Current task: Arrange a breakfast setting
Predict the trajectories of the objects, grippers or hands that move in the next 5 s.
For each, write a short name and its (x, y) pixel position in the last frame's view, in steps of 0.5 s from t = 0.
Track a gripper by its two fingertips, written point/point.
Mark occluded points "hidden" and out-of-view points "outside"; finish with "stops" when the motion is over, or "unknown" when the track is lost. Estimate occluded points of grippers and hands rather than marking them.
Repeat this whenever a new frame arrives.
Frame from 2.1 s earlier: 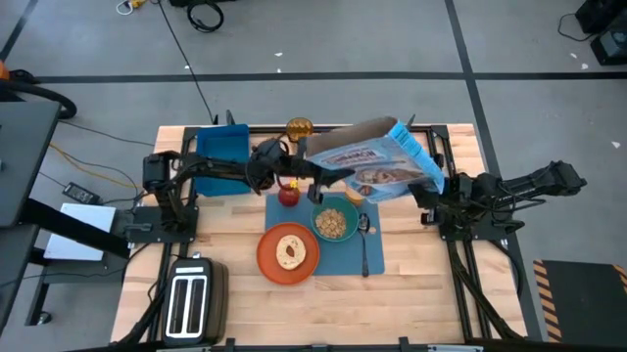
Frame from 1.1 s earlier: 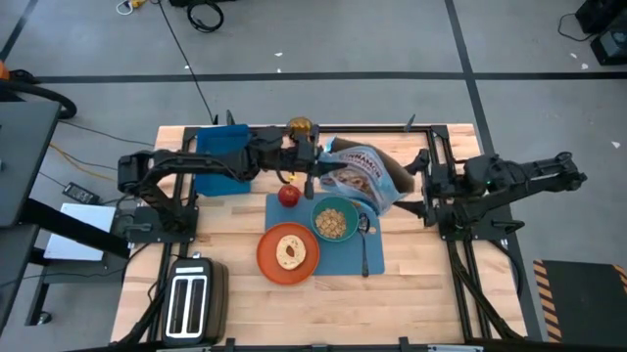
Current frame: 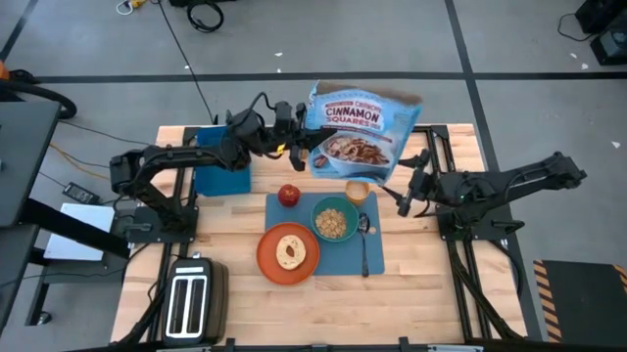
blue cereal box: (361, 132) (359, 128) (358, 126) (361, 138) (374, 163) (381, 159) (396, 147) (408, 138) stops
robot's left gripper: (336, 130)/(336, 131) (337, 135)/(337, 135) (337, 140)/(337, 141) (339, 143)/(339, 144) (351, 164)/(351, 165) (351, 165)/(351, 165) (337, 148)/(337, 164) (300, 153)/(302, 170) (308, 180)/(307, 197) stops
robot's right gripper: (379, 183)/(389, 160) (377, 171)/(391, 148) (387, 165)/(401, 143) (404, 177)/(410, 152) (398, 174)/(401, 146) (391, 161)/(392, 154) (397, 152)/(397, 152) (419, 130)/(419, 130) (416, 143)/(416, 143) (419, 143)/(424, 141) (413, 143)/(428, 137)

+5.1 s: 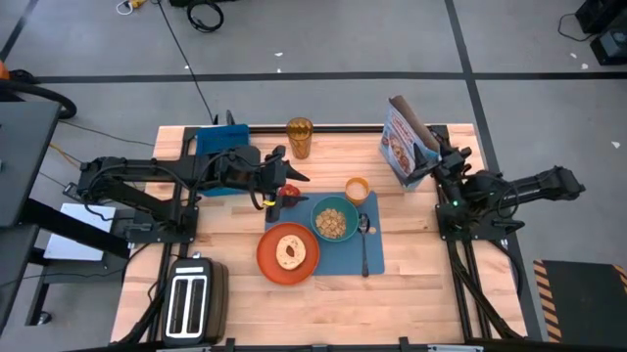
robot's left gripper: (309, 181)/(308, 198) (309, 181)/(308, 199) (316, 192)/(313, 209) (319, 212)/(317, 223) (296, 193)/(296, 198) (263, 179)/(263, 182) (251, 187)/(251, 188) (244, 193)/(244, 194) (244, 194)/(244, 195) (245, 201)/(245, 202) (244, 199)/(244, 200)
robot's right gripper: (413, 143)/(430, 136) (419, 138)/(438, 124) (390, 204)/(392, 184) (384, 223)/(383, 214) (391, 204)/(391, 204) (409, 204)/(409, 204) (404, 211)/(403, 211) (394, 222)/(394, 222) (389, 208)/(389, 208) (389, 197)/(389, 195) (389, 197)/(389, 195)

